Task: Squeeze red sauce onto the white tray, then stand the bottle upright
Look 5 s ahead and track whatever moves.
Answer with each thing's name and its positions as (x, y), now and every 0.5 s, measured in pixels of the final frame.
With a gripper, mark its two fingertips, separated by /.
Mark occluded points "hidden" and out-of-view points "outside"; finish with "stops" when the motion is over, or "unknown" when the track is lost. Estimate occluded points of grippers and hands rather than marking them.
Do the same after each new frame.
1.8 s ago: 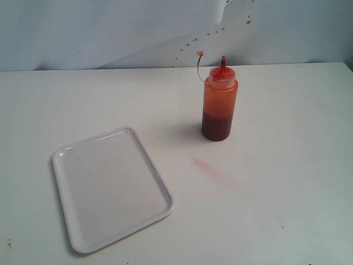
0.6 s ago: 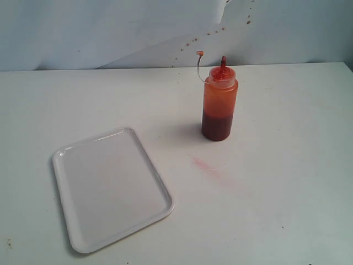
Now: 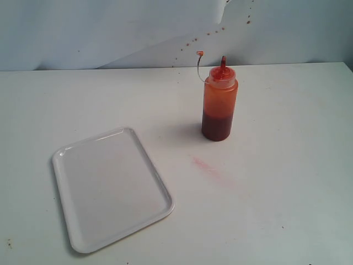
robot's left gripper: outside outside outside outside (105, 89)/(105, 89) (141, 128)/(141, 128) (139, 118)/(146, 134) (170, 110)/(189, 137) (179, 96)/(206, 116) (198, 107)/(222, 129) (201, 114)/(226, 138)

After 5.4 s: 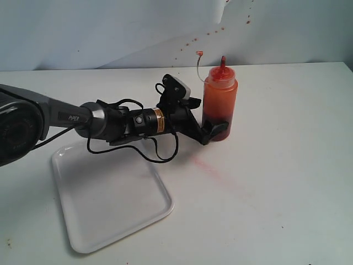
red sauce squeeze bottle: (220, 103) (220, 103) (221, 103) (222, 102) (222, 100) (223, 99) (223, 99) (226, 89) (235, 49) (163, 35) (99, 63)
robot's left gripper: (201, 105)/(227, 126) (209, 113)/(234, 135) (214, 112)/(243, 129) (214, 112)/(243, 129) (217, 115)/(237, 127) (216, 115)/(236, 127) (218, 116)/(237, 129) (216, 114)/(235, 129) (225, 69)/(246, 87) (164, 57)/(187, 82) (66, 88)/(96, 111)

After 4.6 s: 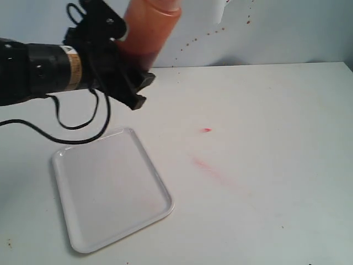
red sauce squeeze bottle: (145, 33) (87, 71) (87, 80) (87, 81) (87, 82) (88, 84) (84, 88) (70, 90) (54, 93) (39, 104) (35, 118)
robot's left gripper: (126, 54)/(152, 79) (62, 93)/(91, 116) (60, 100)/(89, 123) (60, 102)/(89, 125) (60, 102)/(89, 125) (60, 100)/(88, 125) (54, 98)/(80, 125) (33, 91)/(55, 123) (0, 78)/(22, 116) outside/(1, 130) outside

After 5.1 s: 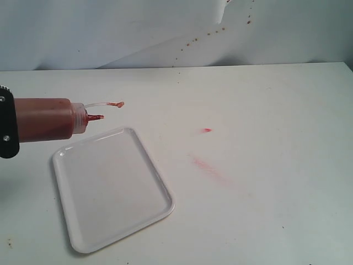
robot's left gripper: outside outside outside outside outside outside outside outside outside (1, 83)/outside (1, 83)/outside
robot's right gripper: outside outside outside (248, 129)/(248, 129) (241, 137)/(241, 137) (210, 145)/(210, 145) (209, 94)/(209, 94) (181, 146)/(208, 103) (112, 142)/(139, 92) (70, 164)/(92, 108) (44, 152)/(66, 98)

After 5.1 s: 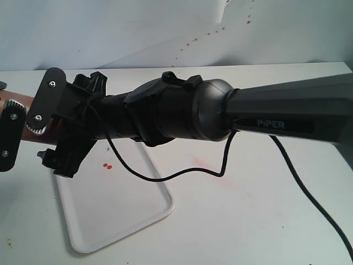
red sauce squeeze bottle: (32, 119) (31, 119) (31, 123) (31, 123) (31, 125) (32, 126) (33, 123) (35, 124) (36, 124) stops
robot's left gripper: (1, 83)/outside outside outside outside outside outside (0, 88)/outside (0, 88)/outside (6, 89)/outside (9, 87)/outside (5, 88)/outside
robot's right gripper: (43, 153)/(66, 99) (33, 154)/(57, 100) (35, 145)/(55, 108) (35, 145)/(55, 108) (33, 150)/(62, 101) (27, 152)/(57, 102) (27, 145)/(50, 108) (27, 145)/(50, 108) (16, 147)/(54, 101) (34, 156)/(72, 106) (74, 154)/(113, 100)

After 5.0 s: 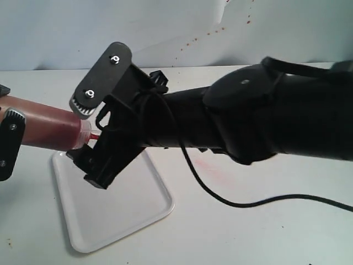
red sauce squeeze bottle: (38, 125) (26, 125) (27, 129) (28, 78) (6, 52) (95, 72) (147, 94) (158, 102) (161, 96) (167, 91) (190, 86)
robot's left gripper: (5, 88)/outside outside outside outside/(29, 120) outside/(45, 92) (95, 100)/(125, 124) (135, 109)/(158, 137) (145, 114)/(165, 147) (146, 114)/(166, 148) (152, 103)/(171, 137) (166, 105)/(183, 136)
robot's right gripper: (74, 154)/(113, 100) (174, 155)/(189, 136) (236, 127)/(236, 127) (252, 97)/(252, 97) (231, 93)/(246, 88) (197, 102)/(258, 80) (142, 115)/(199, 91) (126, 87)/(182, 77) (126, 89)/(168, 81) (127, 91)/(170, 69) (145, 91)/(184, 70)

